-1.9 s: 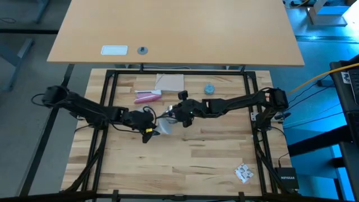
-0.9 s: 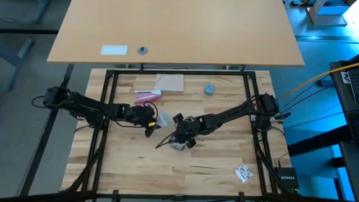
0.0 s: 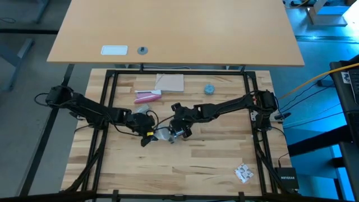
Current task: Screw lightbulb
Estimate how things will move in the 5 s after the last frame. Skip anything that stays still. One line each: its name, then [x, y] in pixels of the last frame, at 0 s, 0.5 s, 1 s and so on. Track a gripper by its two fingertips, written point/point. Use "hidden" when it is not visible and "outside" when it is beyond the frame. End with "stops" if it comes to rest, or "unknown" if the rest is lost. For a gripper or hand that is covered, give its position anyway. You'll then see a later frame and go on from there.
white light bulb: [162, 133] [162, 131] [161, 127] [161, 113] [162, 103] stops
black bundled lamp cord: [181, 128] [182, 133] [183, 136] [184, 136] [184, 137] [185, 137] [185, 136] [185, 136] [184, 135] stops
robot's left gripper: [157, 134]/[158, 138] [158, 129]/[159, 133] [156, 128]/[157, 132] [155, 116]/[158, 119] [160, 107]/[163, 110] stops
robot's right gripper: [171, 124]/[171, 124] [168, 129]/[168, 128] [171, 130]/[171, 130] [172, 130]/[172, 129] [173, 132]/[172, 129] [173, 133]/[171, 127] [177, 126]/[175, 120] [178, 128]/[176, 122] [178, 134]/[174, 128] [173, 134]/[170, 129] [165, 137]/[162, 131]

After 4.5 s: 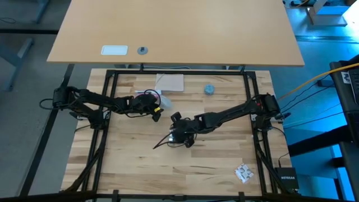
chrome lamp base: [177, 136] [170, 137] [167, 138] [169, 138] stops
robot's right gripper: [173, 134]/[170, 129] [165, 137]/[162, 131] [163, 137]/[161, 131] [166, 133]/[163, 128] [180, 136]/[175, 131] [196, 125]/[192, 120] [206, 122]/[204, 116] [196, 136]/[194, 130] [194, 141]/[192, 135] [183, 143]/[181, 136] [179, 143]/[178, 136]

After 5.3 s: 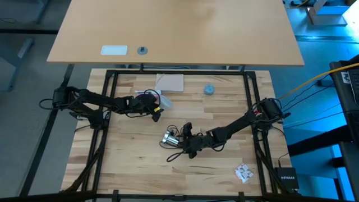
chrome lamp base: [171, 139] [170, 138] [169, 138] [171, 145] [179, 145] [188, 146] [194, 147] [192, 154] [191, 159] stops
black bundled lamp cord: [181, 136] [180, 136] [179, 136] [177, 136] [185, 138] [193, 139] [197, 140] [197, 143] [198, 146] stops
robot's right gripper: [178, 143]/[176, 136] [176, 138]/[176, 132] [175, 138]/[175, 137] [176, 140]/[176, 140] [189, 135]/[189, 135] [201, 137]/[201, 137] [196, 137]/[196, 137] [193, 145]/[192, 144] [195, 150]/[192, 146] [195, 151]/[191, 145] [189, 158]/[186, 151]

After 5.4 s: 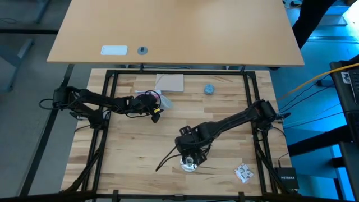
white light bulb: [163, 102] [164, 103] [165, 104] [167, 107] [172, 112] [173, 128] stops
chrome lamp base: [189, 162] [189, 162] [189, 162] [189, 162] [189, 162] [189, 162] [194, 155] [196, 149] [196, 148] [194, 147] [189, 144]
black bundled lamp cord: [198, 146] [198, 146] [198, 146] [198, 146] [198, 146] [198, 146] [195, 136] [194, 129] stops
robot's left gripper: [160, 107]/[163, 110] [160, 107]/[163, 110] [163, 109]/[165, 112] [165, 110]/[167, 113] [173, 114]/[173, 117] [171, 131]/[170, 136] stops
robot's right gripper: [190, 152]/[186, 145] [205, 139]/[202, 131] [215, 126]/[211, 119] [221, 122]/[219, 114] [209, 138]/[207, 131] [203, 146]/[202, 139] [197, 130]/[199, 123] [193, 123]/[194, 116] [207, 138]/[206, 130] [203, 147]/[202, 139] [193, 147]/[193, 139]

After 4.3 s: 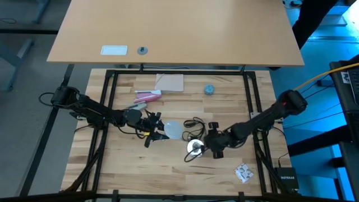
white light bulb: [172, 130] [172, 130] [173, 130] [174, 119] [172, 103] [168, 103] [166, 105] [168, 108] [177, 110] [181, 112] [182, 113]
chrome lamp base: [196, 148] [191, 145] [186, 143] [179, 135] [178, 127] stops
robot's left gripper: [171, 132]/[170, 137] [171, 132]/[170, 137] [172, 131]/[170, 136] [173, 120]/[173, 125] [172, 105]/[173, 110] [172, 105]/[173, 111] [162, 107]/[163, 112] [168, 111]/[169, 116] [178, 113]/[179, 118] [181, 114]/[182, 119] [181, 114]/[182, 119]
robot's right gripper: [206, 145]/[205, 138] [197, 148]/[197, 141] [189, 142]/[190, 134] [179, 134]/[182, 127] [176, 126]/[178, 119] [183, 124]/[185, 116] [184, 124]/[186, 117] [184, 124]/[186, 117] [186, 118]/[189, 111] [186, 116]/[189, 110] [187, 114]/[191, 107]

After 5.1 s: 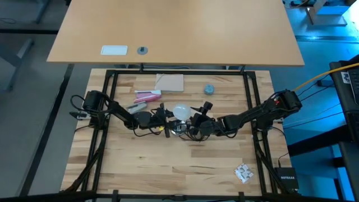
white light bulb: [182, 113] [180, 112] [177, 111] [170, 110] [165, 109] [171, 111] [178, 114] [181, 114] [182, 115] stops
robot's left gripper: [181, 114]/[182, 119] [181, 114]/[182, 119] [175, 112]/[177, 117] [164, 112]/[165, 117] [165, 113]/[166, 117] [172, 114]/[173, 119] [179, 116]/[180, 121] [182, 115]/[183, 120] [182, 117]/[183, 122] stops

